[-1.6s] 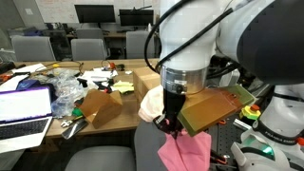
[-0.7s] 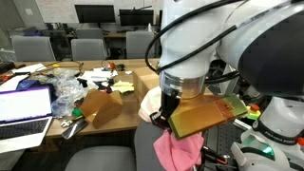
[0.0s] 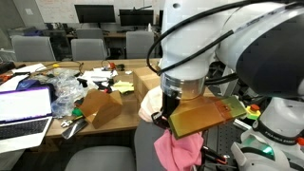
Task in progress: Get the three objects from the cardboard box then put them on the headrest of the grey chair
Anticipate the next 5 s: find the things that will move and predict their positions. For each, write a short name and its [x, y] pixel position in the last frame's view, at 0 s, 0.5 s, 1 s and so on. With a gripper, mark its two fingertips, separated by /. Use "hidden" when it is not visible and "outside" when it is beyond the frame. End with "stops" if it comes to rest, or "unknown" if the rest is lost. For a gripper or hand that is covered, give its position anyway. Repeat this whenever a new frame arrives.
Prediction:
pink cloth: [179, 148] [179, 146] [178, 143] stops
gripper: [174, 130]/[171, 131] [180, 123]/[163, 127] [186, 114]/[161, 118] [189, 99]/[165, 99] [205, 93]/[181, 91] [221, 94]/[196, 92] [221, 85]/[196, 80] [216, 77]/[194, 70] [209, 74]/[191, 67] [201, 58]/[185, 53] [193, 48]/[178, 45]

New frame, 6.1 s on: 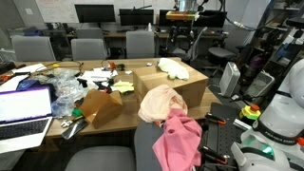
gripper: [189, 48]/[175, 46] [186, 51]/[171, 50] [186, 58]/[172, 58] [186, 64]/[173, 65] [184, 66]/[171, 66] [182, 72]/[170, 70] [180, 72]/[169, 70] [179, 73]/[169, 70] [177, 73]/[172, 72] [173, 72]/[173, 71] [175, 69]/[174, 69]

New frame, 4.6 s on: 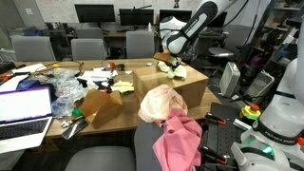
light green cloth: [173, 70] [174, 69] [177, 69] [175, 65] [177, 53] [176, 44] [175, 36] [176, 38] [178, 39] [183, 42] [183, 51]
gripper: [173, 71]/[173, 71] [176, 68]/[175, 68] [178, 61]/[177, 61] [177, 54]/[176, 53] [180, 38]/[179, 37] [179, 21]/[178, 21] [177, 13]/[176, 13] [179, 15]/[178, 15] [181, 17]/[180, 17] [186, 23]/[185, 22] [189, 29]/[187, 29]

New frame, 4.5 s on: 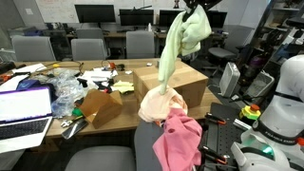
light green cloth: [183, 42] [183, 50] [184, 58] [182, 67] [179, 78] [178, 88] [175, 97] [174, 101] [173, 103] [173, 105] [172, 107]
gripper: [186, 22]/[185, 22] [189, 29]/[187, 29] [186, 41]/[185, 42] [182, 53]/[181, 53] [180, 64]/[179, 65] [179, 80]/[178, 81] [178, 94]/[177, 94] [178, 100]/[178, 101] [175, 106]/[174, 106] [172, 111]/[171, 112] [174, 113]/[173, 113]

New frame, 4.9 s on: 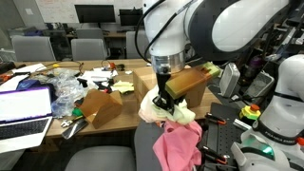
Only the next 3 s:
gripper: [174, 113]/[173, 113] [174, 113]/[173, 113] [177, 109]/[168, 114] [181, 98]/[161, 108] [181, 78]/[159, 83] [193, 64]/[171, 68] [212, 65]/[190, 70]

